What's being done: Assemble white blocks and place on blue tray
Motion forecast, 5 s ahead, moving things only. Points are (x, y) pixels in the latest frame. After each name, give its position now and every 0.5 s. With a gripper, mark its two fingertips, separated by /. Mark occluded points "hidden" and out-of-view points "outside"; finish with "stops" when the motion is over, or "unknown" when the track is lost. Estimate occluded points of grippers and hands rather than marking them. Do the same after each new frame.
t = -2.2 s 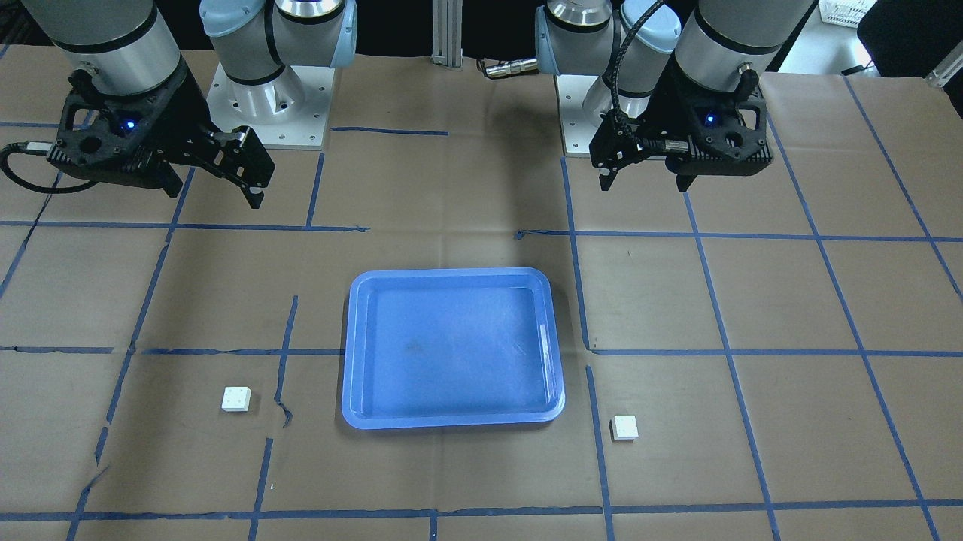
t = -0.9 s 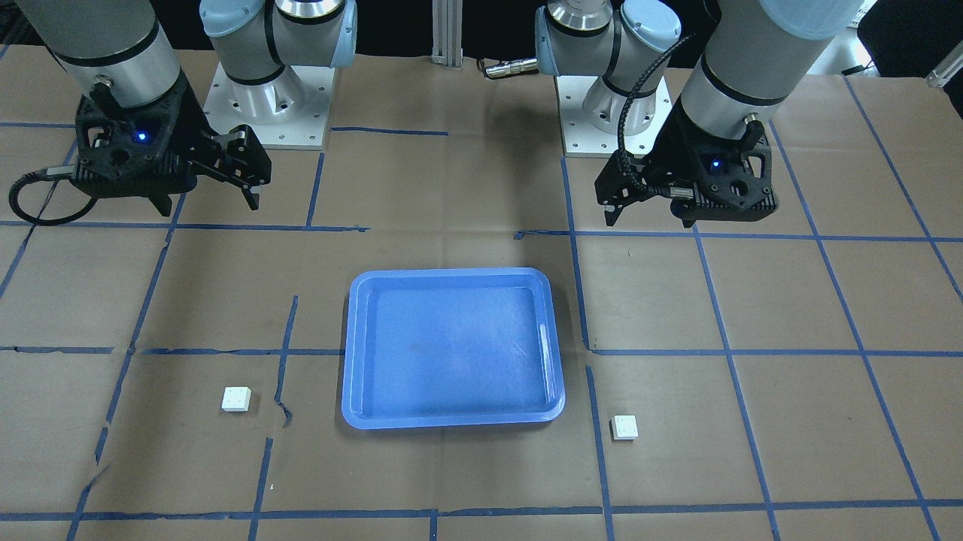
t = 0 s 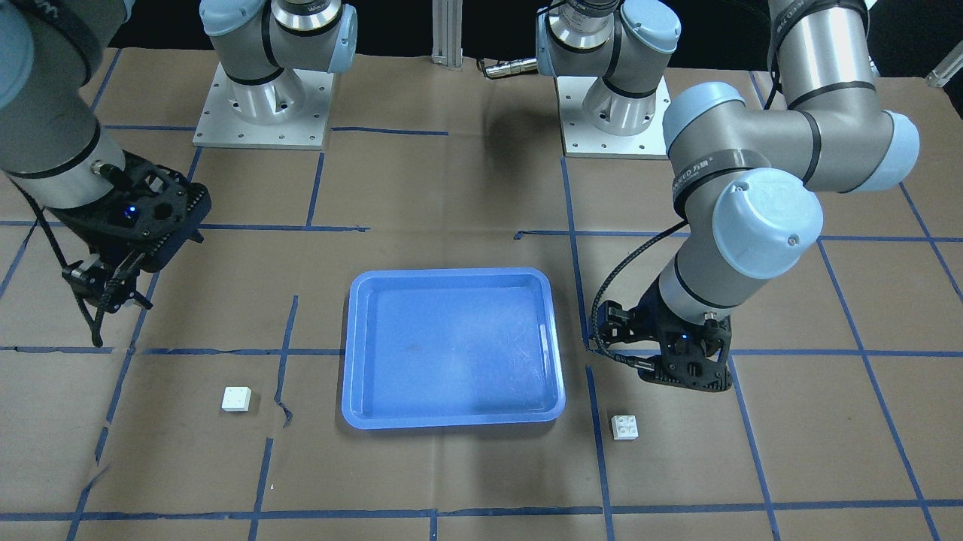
small white block: (624, 427) (624, 427) (624, 427) (624, 427) (624, 427) (588, 406) (545, 383) (506, 370) hidden hidden hidden
robot's left gripper: (668, 356)/(603, 347) (669, 410)/(610, 401) (656, 434)/(600, 426) (645, 441)/(606, 435) (638, 436)/(616, 432) (584, 407)/(563, 395) (527, 389)/(517, 369) (486, 369)/(484, 348) (468, 352)/(468, 332) (466, 354)/(465, 334) (466, 367)/(465, 321)
robot's right gripper: (197, 242)/(148, 302) (136, 288)/(101, 357) (133, 321)/(112, 391) (172, 363)/(158, 430) (205, 372)/(195, 433) (227, 365)/(218, 422) (235, 364)/(226, 420) (237, 366)/(227, 422) (237, 383)/(232, 415) (235, 390)/(231, 413) (223, 398)/(218, 421)

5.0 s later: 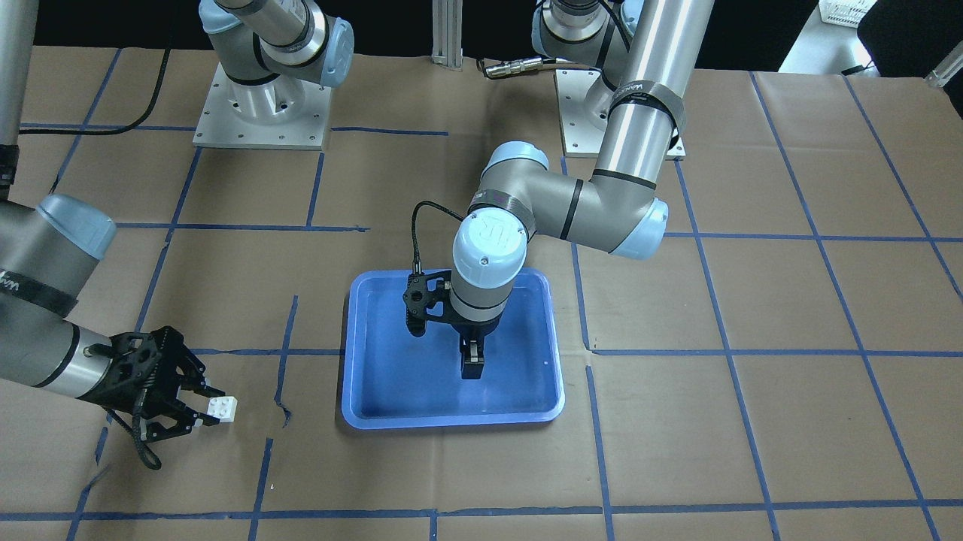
small white block: (221, 409) (249, 380) (291, 357) (369, 347) (421, 348) (437, 352) (441, 350) (446, 345) (451, 341) stops
robot's left gripper: (466, 367)/(465, 321) (471, 346)/(464, 291) (521, 270)/(504, 211) (587, 217)/(550, 162) (605, 185)/(546, 145) (615, 173)/(543, 151) (618, 170)/(544, 153) stops
robot's right gripper: (222, 398)/(217, 421) (217, 384)/(209, 408) (296, 344)/(290, 366) (378, 336)/(372, 358) (428, 338)/(425, 357) (436, 347)/(434, 366) (445, 339)/(444, 357) (448, 336)/(447, 354) (450, 334)/(449, 352) (455, 330)/(455, 348) (456, 330)/(455, 348)

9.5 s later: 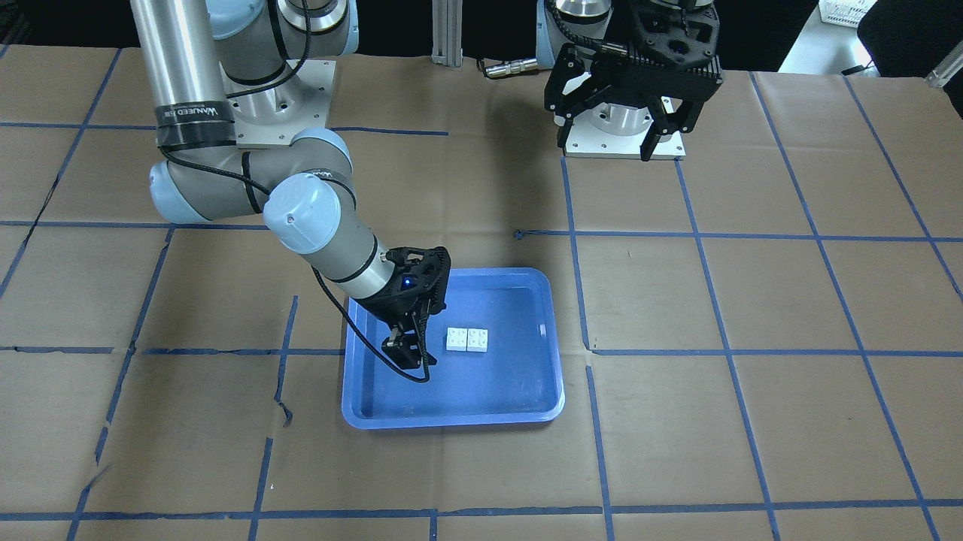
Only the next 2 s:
robot's right gripper: (443, 311)/(433, 362) (405, 285)/(375, 339) (348, 258)/(286, 293) (277, 227)/(201, 235) (254, 190)/(177, 185)

